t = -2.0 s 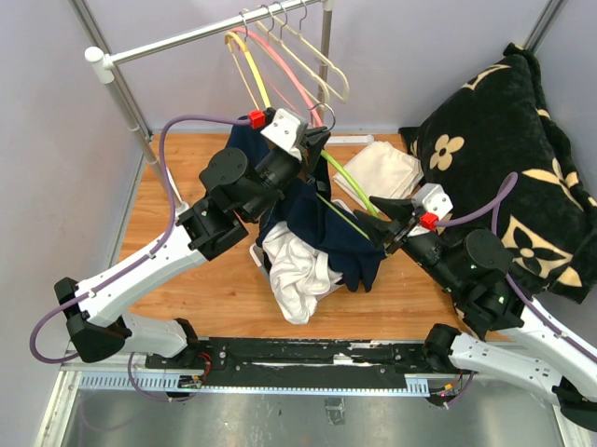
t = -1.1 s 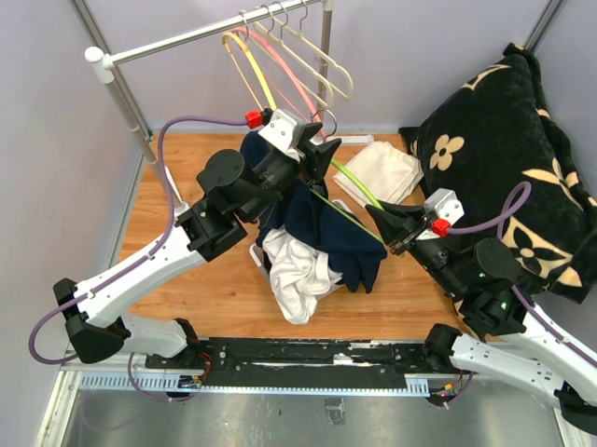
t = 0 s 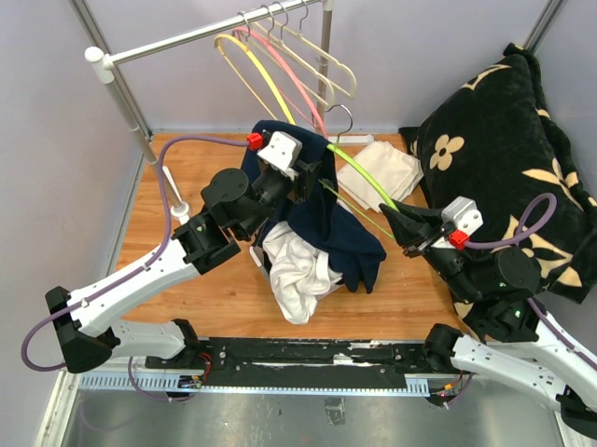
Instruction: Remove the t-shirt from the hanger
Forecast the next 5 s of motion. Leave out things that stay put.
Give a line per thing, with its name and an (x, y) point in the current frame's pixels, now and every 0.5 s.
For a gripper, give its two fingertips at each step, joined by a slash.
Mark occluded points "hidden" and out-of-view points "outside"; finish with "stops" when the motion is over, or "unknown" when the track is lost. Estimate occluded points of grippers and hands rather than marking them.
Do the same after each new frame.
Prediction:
navy t-shirt: (312, 207) (318, 207) (320, 205) (319, 200) (315, 181) (307, 152) (310, 155) (326, 200) (338, 238) (332, 248) (324, 251)
green hanger: (336, 168) (358, 170) (383, 175) (415, 168) (442, 156) (449, 151) (447, 151) (445, 151) (441, 151) (426, 150) (412, 149)
robot's left gripper: (305, 149)/(322, 160) (299, 138)/(299, 138) (284, 107)/(285, 107) (286, 99)/(286, 99) (300, 87)/(301, 87) (299, 5)/(300, 6) (323, 18)/(323, 19) (362, 105)/(362, 106) (362, 162)/(362, 162) (307, 192)/(307, 192) (280, 213)/(281, 213)
robot's right gripper: (381, 201)/(384, 198) (394, 207)/(397, 204) (434, 222)/(438, 219) (460, 226)/(464, 223) (491, 211)/(496, 210) (484, 204)/(488, 203) (482, 204)/(486, 203) (480, 204)/(484, 202) (479, 204)/(483, 203) (457, 197)/(462, 196) (443, 192)/(448, 191)

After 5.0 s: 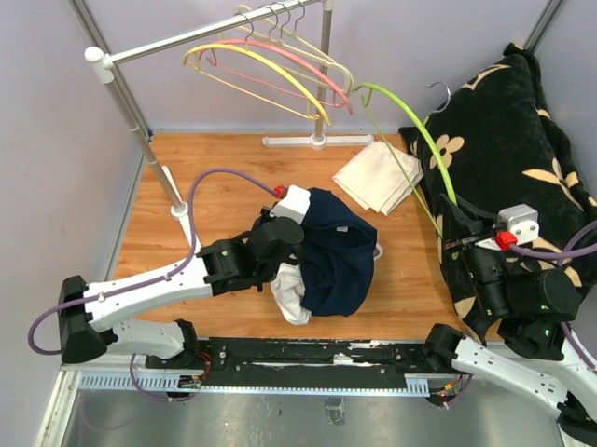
green hanger: (411, 149) (417, 145) (424, 144) (428, 142) (430, 142) (427, 139) (411, 130) (367, 119) (303, 107) (242, 97) (235, 85)
robot's left gripper: (281, 216)/(282, 216) (280, 236)/(282, 237) (263, 212)/(290, 222) (253, 201)/(282, 214) (300, 195)/(330, 213) (310, 217)/(338, 234) (303, 229)/(330, 241) (297, 217)/(326, 231) (271, 204)/(302, 215) (251, 218)/(281, 226) (242, 219)/(272, 226)
robot's right gripper: (444, 192)/(448, 191) (449, 191)/(453, 190) (456, 192)/(460, 191) (460, 190)/(464, 189) (460, 190)/(464, 189) (457, 190)/(462, 189) (452, 181)/(456, 179) (416, 169)/(421, 167) (339, 147)/(343, 144) (285, 125)/(288, 122) (273, 106)/(277, 103)

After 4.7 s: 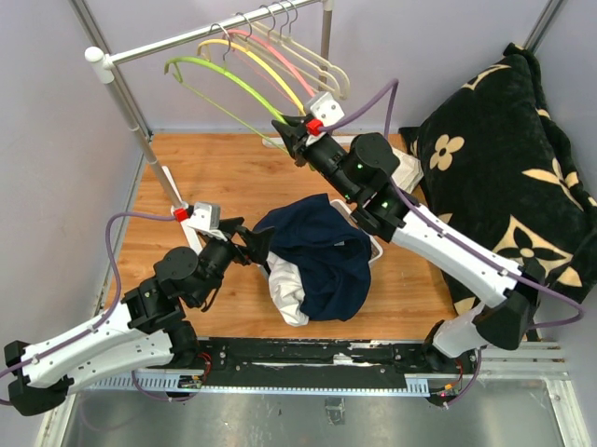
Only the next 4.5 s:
green hanger: (230, 95) (239, 76) (238, 78) (239, 80) (242, 82) (245, 86) (248, 89) (245, 92) (241, 94) (240, 95)
robot's left gripper: (245, 218)/(274, 226) (240, 220)/(271, 226) (238, 220)/(268, 227) (236, 218)/(270, 225) (242, 211)/(278, 219) (251, 206)/(287, 214) (257, 205)/(291, 214) (252, 209)/(284, 218) (230, 217)/(262, 221) (203, 226)/(233, 226)
robot's right gripper: (274, 118)/(277, 115) (274, 97)/(277, 95) (268, 95)/(271, 92) (270, 102)/(273, 100) (283, 101)/(298, 91) (346, 129)/(370, 116) (397, 203)/(422, 193) (394, 240)/(428, 229) (409, 247)/(444, 240) (408, 249)/(443, 243)

